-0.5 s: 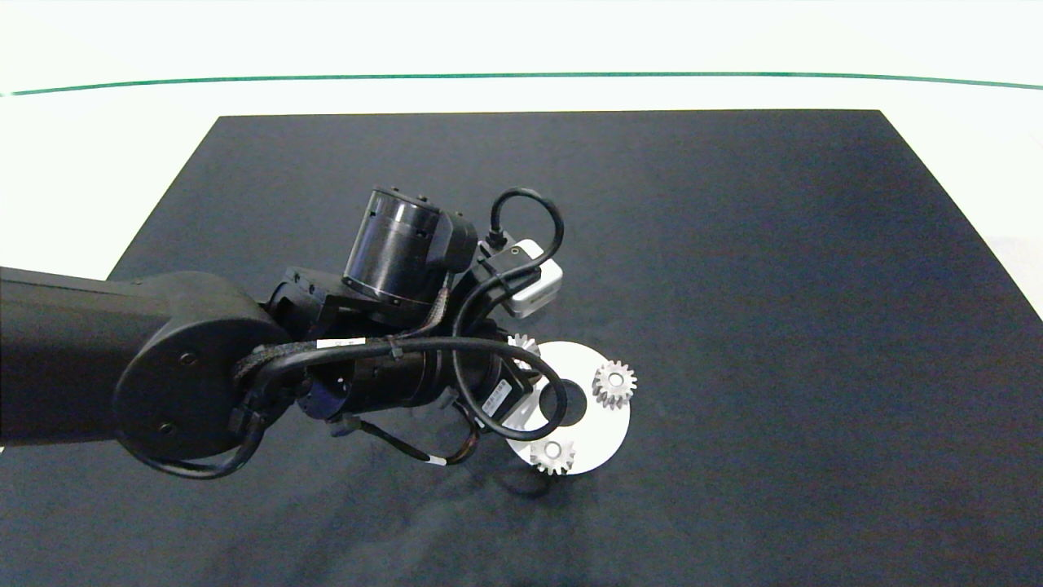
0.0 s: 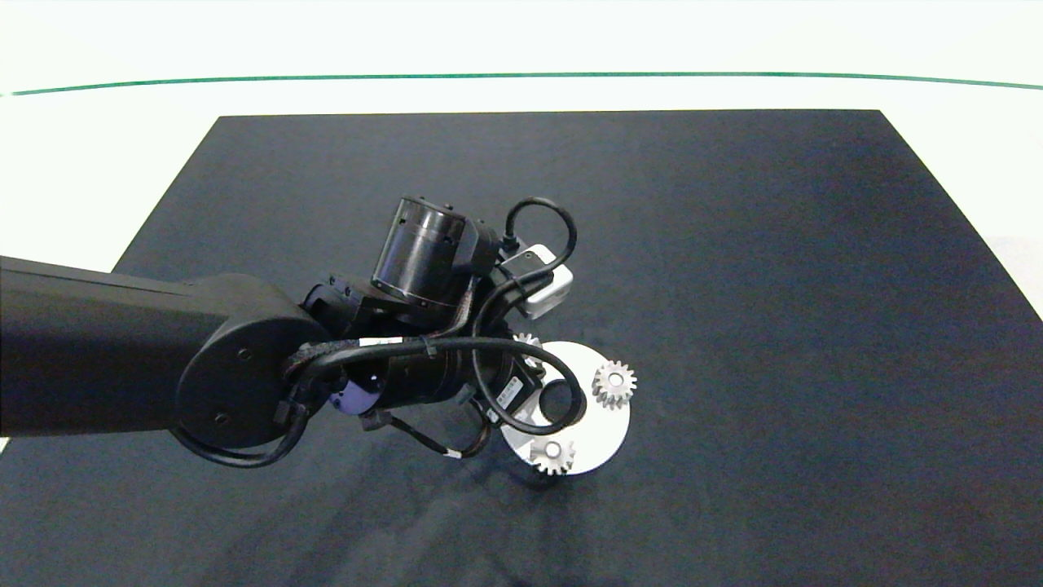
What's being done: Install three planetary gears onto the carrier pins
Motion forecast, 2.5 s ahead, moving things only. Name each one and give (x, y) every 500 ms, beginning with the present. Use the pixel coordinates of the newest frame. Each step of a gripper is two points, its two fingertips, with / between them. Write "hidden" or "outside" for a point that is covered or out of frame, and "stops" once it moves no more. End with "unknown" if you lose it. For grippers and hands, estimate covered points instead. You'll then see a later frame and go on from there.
robot's left gripper: (526, 355)/(533, 363) (530, 357)/(536, 366) (507, 329)/(562, 401) (504, 326)/(561, 398) (403, 296)/(467, 362) (147, 266)/(251, 321)

